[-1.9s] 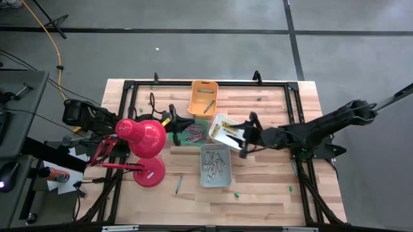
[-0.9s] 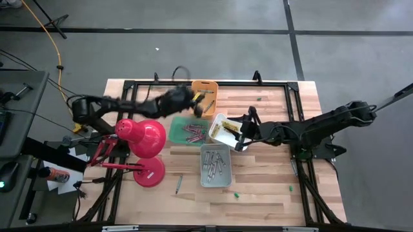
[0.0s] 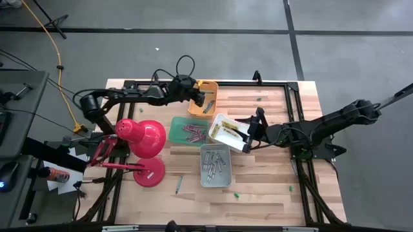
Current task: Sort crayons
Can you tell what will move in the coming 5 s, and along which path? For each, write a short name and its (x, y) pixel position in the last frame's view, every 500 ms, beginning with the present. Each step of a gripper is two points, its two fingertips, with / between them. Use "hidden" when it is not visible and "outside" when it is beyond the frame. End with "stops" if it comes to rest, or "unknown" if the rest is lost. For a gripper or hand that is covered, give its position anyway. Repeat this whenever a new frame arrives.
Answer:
robot's left gripper: (199, 90)/(204, 93) (198, 121)/(200, 128) (192, 121)/(193, 130) stops
robot's right gripper: (232, 127)/(235, 119) (233, 128)/(236, 120) (232, 124)/(236, 117) (233, 125)/(236, 117) (244, 136)/(248, 130) (281, 169)/(287, 165) (289, 168)/(295, 165) (288, 170)/(294, 166) (286, 176)/(291, 171) (290, 168)/(295, 165) (293, 166)/(293, 166)

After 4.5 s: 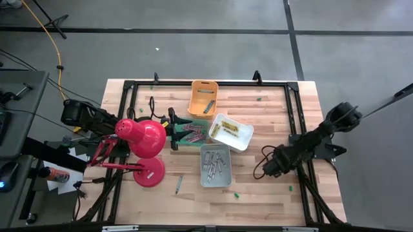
robot's right gripper: (290, 168)/(295, 165) (293, 166)/(293, 166) (295, 164)/(295, 164) (297, 164)/(297, 164) (295, 163)/(295, 163) (291, 167)/(291, 167) (282, 173)/(282, 173) (275, 179)/(281, 175) (276, 178)/(283, 175) (281, 180)/(285, 178) (275, 176)/(275, 176)

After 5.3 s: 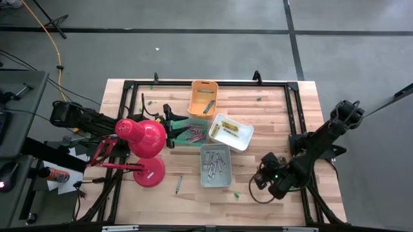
blue crayon: hidden (240, 148) (218, 127) (218, 128) (217, 130) (217, 131) (217, 127) (217, 113) hidden hidden hidden
robot's right gripper: (260, 171)/(260, 171) (241, 147)/(241, 147) (218, 126)/(218, 126) (219, 127)/(219, 127) (218, 129)/(218, 128) (218, 129)/(218, 129) (218, 129)/(218, 129) (214, 109)/(214, 108) (202, 97)/(204, 95) (214, 106)/(218, 98) (240, 141)/(242, 137)

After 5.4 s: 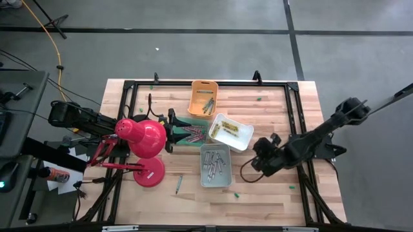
robot's left gripper: (192, 126)/(192, 134) (192, 126)/(191, 134) (192, 125)/(192, 134) (192, 125)/(192, 134) (193, 130)/(192, 138) (188, 141)/(191, 148) (184, 166)/(188, 173) (178, 177)/(182, 184) (177, 179)/(178, 182) (179, 179)/(179, 179) (188, 146)/(188, 146)
robot's right gripper: (254, 148)/(254, 148) (254, 137)/(254, 137) (255, 127)/(255, 127) (259, 118)/(259, 118) (271, 120)/(271, 120) (263, 120)/(263, 120) stops

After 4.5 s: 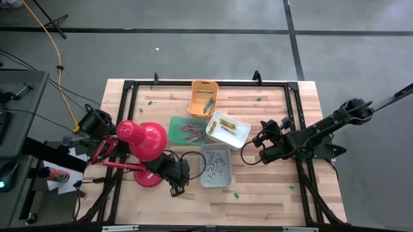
blue crayon: hidden hidden (204, 128) (195, 128) (194, 126) (194, 123) (194, 119) (196, 114) (198, 109) stops
robot's left gripper: (179, 179)/(179, 179) (188, 146)/(188, 146) (206, 129)/(206, 129) (195, 126)/(195, 126) (195, 126)/(195, 127) (195, 125)/(195, 125) (193, 116)/(193, 116) (199, 95)/(199, 95) (200, 93)/(202, 95) (195, 102)/(197, 107) (181, 126)/(181, 127)
robot's right gripper: (261, 121)/(261, 121) (260, 121)/(261, 121) (260, 122)/(260, 122) (238, 125)/(238, 125) (230, 126)/(230, 126) (232, 129)/(232, 129) (232, 129)/(232, 129) (233, 122)/(233, 122) stops

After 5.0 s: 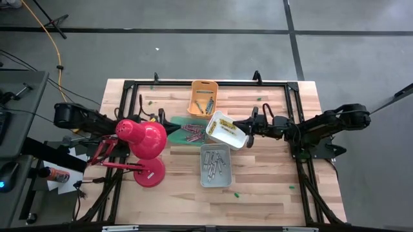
robot's left gripper: (181, 126)/(181, 127) (176, 136)/(176, 136) (167, 137)/(167, 137) (164, 137)/(164, 137) stops
robot's right gripper: (232, 123)/(232, 123) (232, 124)/(232, 124) (232, 124)/(232, 124) (232, 132)/(232, 132) (252, 126)/(252, 126) (253, 135)/(253, 135) (254, 131)/(254, 130) (261, 123)/(261, 123) stops

